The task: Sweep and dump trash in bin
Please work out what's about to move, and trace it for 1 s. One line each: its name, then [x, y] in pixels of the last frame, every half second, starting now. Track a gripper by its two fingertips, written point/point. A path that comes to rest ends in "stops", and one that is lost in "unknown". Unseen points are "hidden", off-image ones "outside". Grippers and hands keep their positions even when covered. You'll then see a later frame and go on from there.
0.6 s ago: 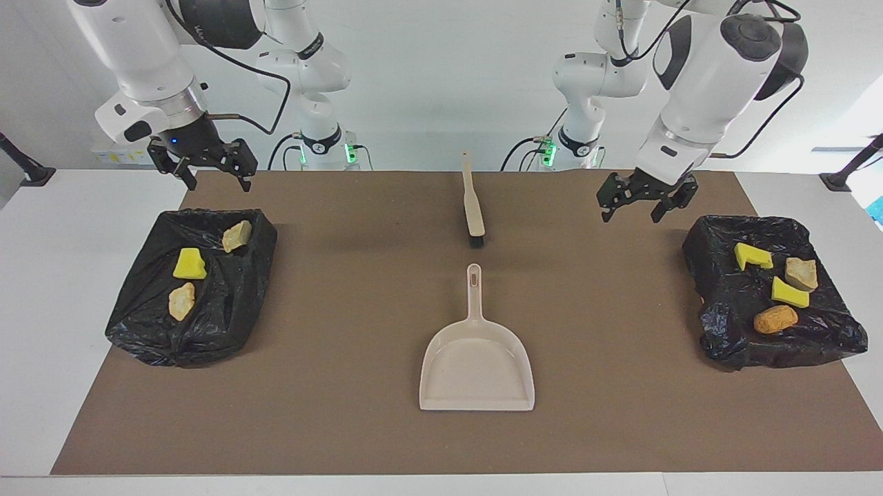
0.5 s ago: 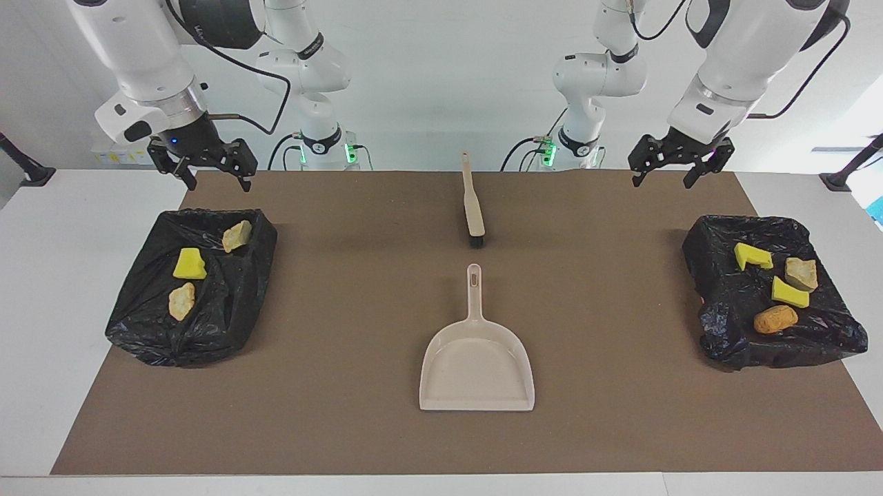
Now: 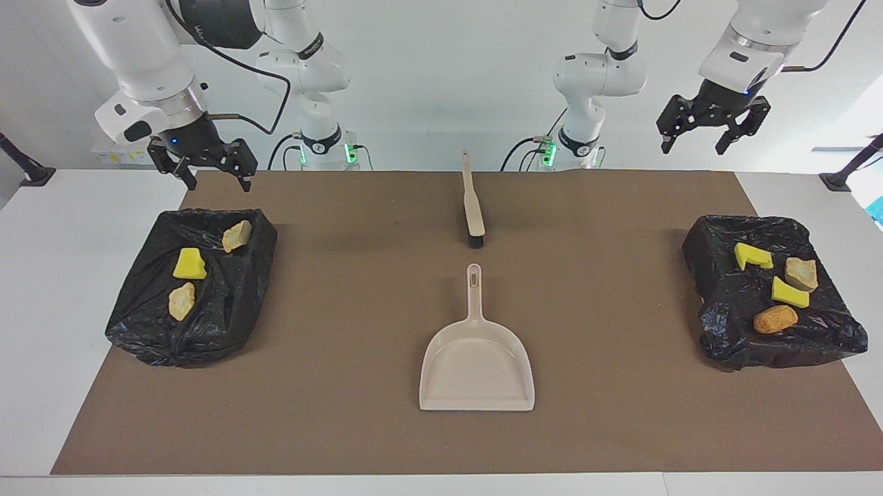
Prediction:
robot's left gripper: [667, 151]/[717, 151] [684, 158]/[735, 157] [685, 155]/[736, 154]

